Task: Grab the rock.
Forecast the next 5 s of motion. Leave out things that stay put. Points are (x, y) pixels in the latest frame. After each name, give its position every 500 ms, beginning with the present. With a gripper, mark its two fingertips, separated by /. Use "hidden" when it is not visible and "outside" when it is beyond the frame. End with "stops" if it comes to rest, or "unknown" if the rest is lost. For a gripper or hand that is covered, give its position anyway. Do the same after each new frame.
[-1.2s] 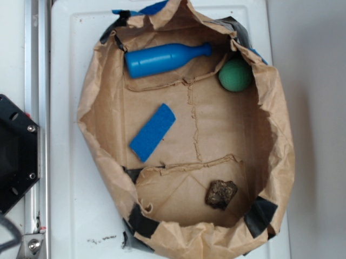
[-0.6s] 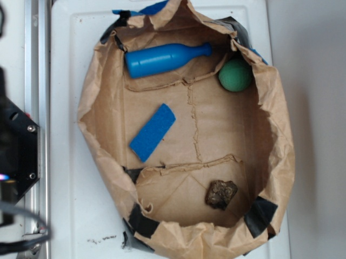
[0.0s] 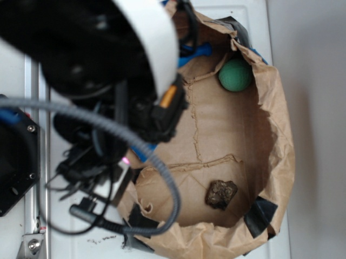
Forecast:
robot's right gripper: (152, 114)/(121, 185) (210, 124)/(174, 181) (215, 136)/(187, 181) (221, 168)/(191, 210) (236, 181)/(203, 222) (228, 183)/(195, 221) (228, 183)/(194, 220) (231, 186)/(197, 221) (229, 195)/(195, 226) (229, 200)/(202, 226) (227, 195)/(201, 222)

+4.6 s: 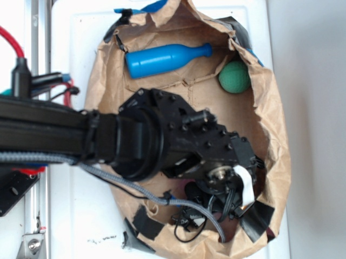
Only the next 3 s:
robot's right gripper: (228, 200)/(201, 226) (226, 191)/(201, 219) (184, 135)/(168, 174) (107, 102)/(106, 152) (47, 121)/(44, 176) (67, 117)/(68, 172) (132, 130)/(134, 186)

